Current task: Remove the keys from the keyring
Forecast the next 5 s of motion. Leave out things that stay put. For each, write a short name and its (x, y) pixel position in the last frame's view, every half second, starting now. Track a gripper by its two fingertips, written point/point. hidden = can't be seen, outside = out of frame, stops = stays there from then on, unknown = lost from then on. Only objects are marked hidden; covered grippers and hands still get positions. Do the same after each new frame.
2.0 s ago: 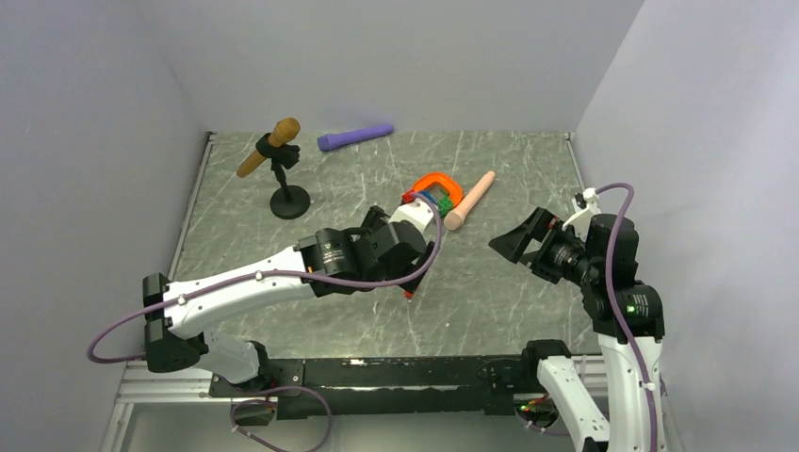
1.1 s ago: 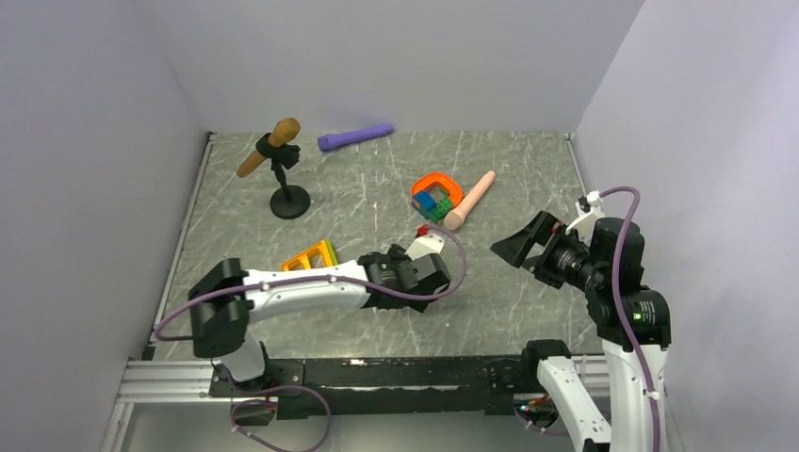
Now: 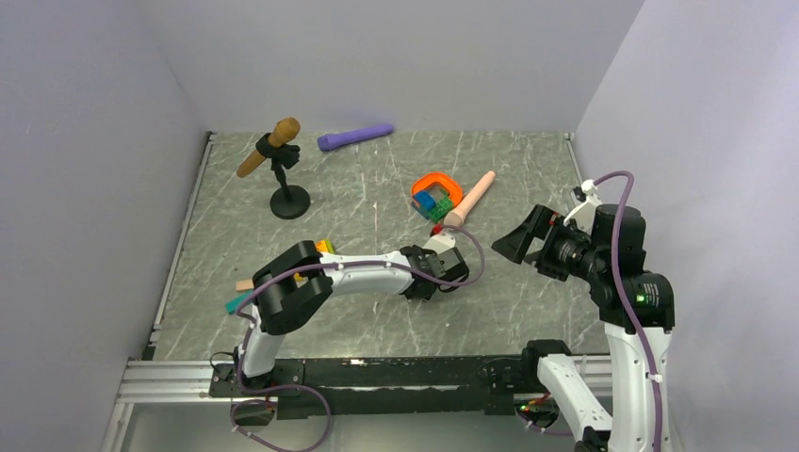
keys with red tag: hidden hidden hidden (397, 214) (399, 180) (415, 140) (418, 138) (428, 142) (428, 143) (429, 145) (419, 144)
robot's left gripper: (404, 278)/(418, 285) (409, 279)/(409, 279) (405, 257)/(405, 257) (403, 195)/(403, 195) (403, 161)/(403, 161) (418, 117)/(418, 117) (417, 110)/(417, 110) (429, 113)/(429, 113) (431, 113)/(431, 113) (429, 118)/(429, 118) (420, 116)/(420, 116)
robot's right gripper: (495, 243)/(525, 256) (494, 242)/(525, 255) (491, 230)/(519, 244) (490, 183)/(498, 191) (504, 165)/(489, 157) (491, 150)/(463, 135) (463, 157)/(432, 135) (446, 156)/(416, 137) (434, 159)/(410, 144) (426, 158)/(410, 148) (421, 162)/(408, 153)

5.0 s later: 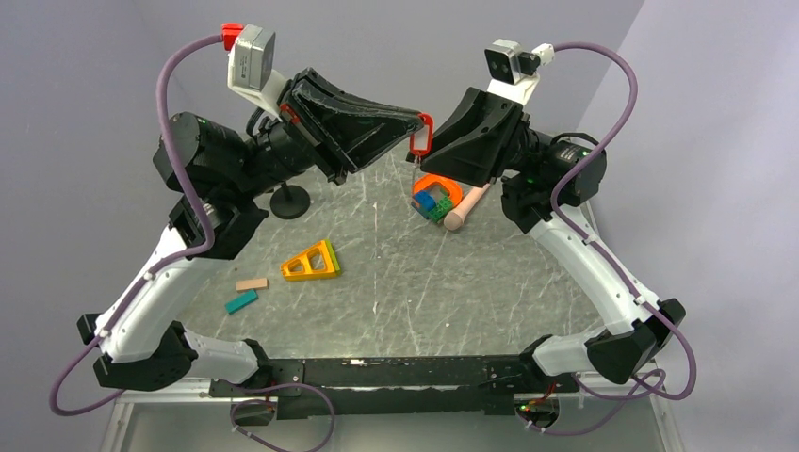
keys with red tag: (419, 144) (417, 144) (415, 145) (409, 147) (394, 179) (396, 228) (420, 294) (401, 256) (383, 244) (377, 237) (375, 225)
robot's left gripper: (420, 116)/(420, 116) (421, 117)/(421, 117) (415, 117)/(415, 117) (411, 118)/(411, 118) (335, 156)/(349, 188) (309, 179)/(343, 199) (315, 195)/(354, 209) (320, 195)/(356, 212) (342, 188)/(361, 205) (362, 203)/(369, 212) (369, 207)/(373, 212)
robot's right gripper: (422, 162)/(408, 153) (416, 161)/(409, 156) (412, 162)/(405, 158) (405, 162)/(405, 162) (399, 177)/(399, 176) (386, 226)/(386, 226) (430, 303)/(430, 302) (412, 248)/(412, 248) (379, 229)/(379, 229) (377, 228)/(377, 227) (376, 214)/(377, 213)

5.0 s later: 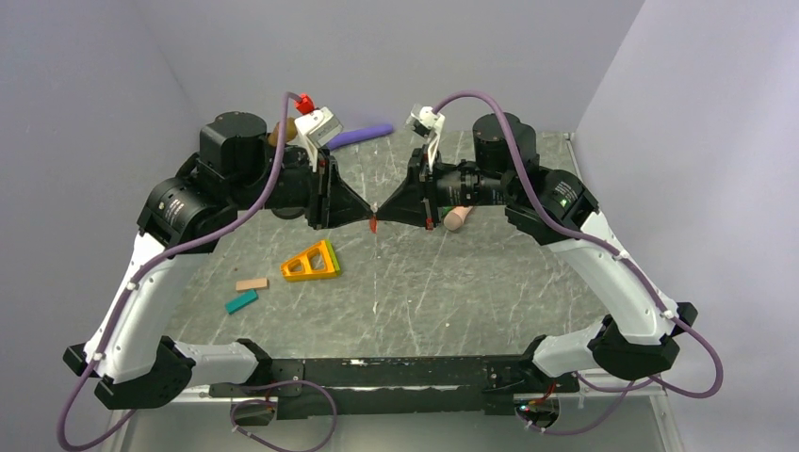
keys with red tag: (375, 225) (371, 229) (372, 230) (368, 213) (365, 193) (363, 180) (378, 194) (388, 209) (387, 223) stops
robot's left gripper: (369, 207)/(372, 212) (370, 212)/(371, 215) (371, 216)/(371, 216) (367, 194)/(367, 194) (360, 174)/(360, 174) (351, 161)/(368, 188) (338, 170)/(356, 204) (353, 188)/(362, 212) (371, 196)/(374, 207) (383, 201)/(384, 206) (385, 205)/(385, 205)
robot's right gripper: (376, 214)/(377, 213) (371, 217)/(371, 217) (371, 219)/(371, 219) (368, 197)/(368, 197) (362, 178)/(362, 177) (372, 171)/(372, 171) (392, 189)/(392, 189) (386, 210)/(386, 209) stops

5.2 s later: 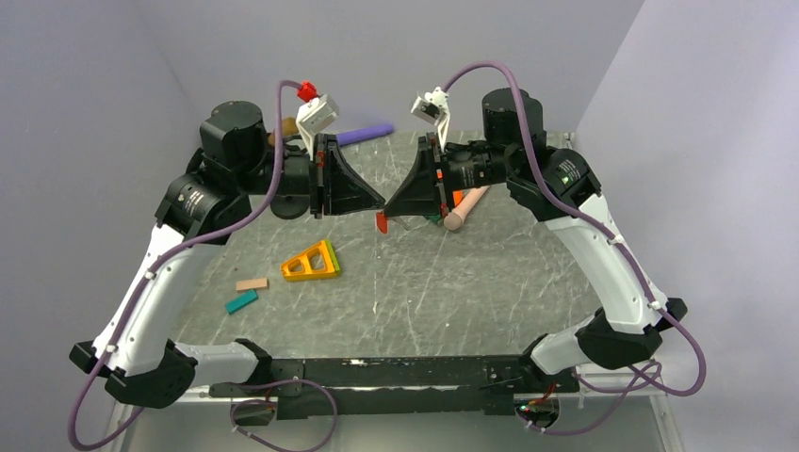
keys with red tag: (386, 222) (383, 201) (378, 190) (373, 183) (373, 173) (380, 159) (385, 183) (390, 210) stops
robot's left gripper: (384, 203)/(384, 203) (382, 180)/(382, 180) (377, 166)/(377, 166) (371, 161)/(371, 161) (363, 153)/(363, 153) (331, 146)/(354, 170) (313, 144)/(336, 177) (355, 169)/(363, 189) (367, 183)/(366, 195) (373, 183)/(372, 192) (377, 187)/(376, 195)
robot's right gripper: (384, 209)/(384, 209) (382, 187)/(382, 186) (377, 172)/(377, 172) (373, 167)/(374, 166) (368, 156)/(368, 156) (373, 146)/(373, 146) (387, 160)/(387, 160) (385, 201)/(385, 201) (383, 204)/(383, 203) (382, 198)/(382, 197) (382, 197)/(382, 196)

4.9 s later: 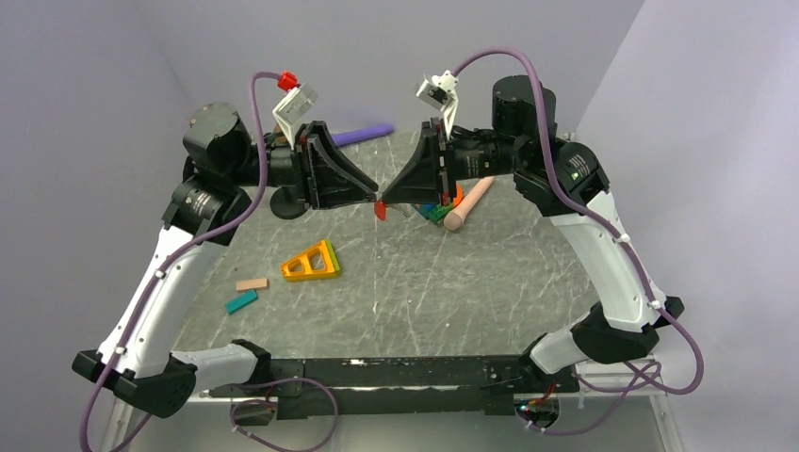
keys with red tag: (385, 210) (383, 211) (381, 212) (382, 213) (378, 217) (379, 214) (375, 211) (375, 209) (374, 208) (367, 196) (357, 182)
robot's left gripper: (377, 186)/(376, 194) (379, 192)/(378, 196) (376, 188)/(376, 194) (372, 192)/(372, 197) (375, 196)/(375, 199) (375, 196)/(375, 196) (372, 192)/(372, 192) (371, 188)/(371, 188) (368, 188)/(368, 188) (359, 177)/(359, 177) (345, 156)/(345, 156)
robot's right gripper: (382, 197)/(382, 197) (379, 195)/(379, 194) (377, 199)/(377, 198) (379, 198)/(379, 198) (375, 203)/(375, 203) (376, 202)/(376, 202) (372, 200)/(373, 190) (373, 198)/(374, 192) (370, 191)/(370, 191) (362, 179)/(362, 179) (351, 160)/(351, 160)

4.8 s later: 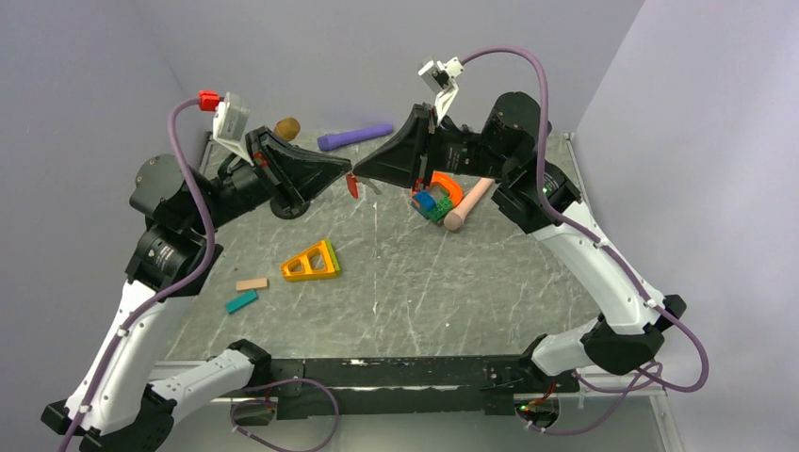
keys with red tag: (360, 185) (352, 177) (363, 185) (380, 205) (385, 217) (387, 220) (387, 219) (383, 214) (379, 200) (381, 192) (381, 190)
robot's left gripper: (349, 162)/(349, 162) (338, 150)/(338, 150) (316, 134)/(336, 161) (349, 172)/(352, 192) (365, 189)/(365, 202) (377, 197)/(378, 207) (381, 201)/(381, 201) (377, 196)/(377, 196) (369, 177)/(369, 177) (373, 168)/(373, 168) (378, 167)/(378, 167)
robot's right gripper: (355, 166)/(355, 165) (346, 155)/(346, 155) (357, 165)/(357, 165) (378, 190)/(378, 190) (381, 202)/(381, 201) (381, 205)/(381, 204) (382, 205)/(382, 204) (380, 199)/(380, 199) (372, 182)/(372, 181) (371, 176)/(372, 168) (371, 178)/(373, 167)

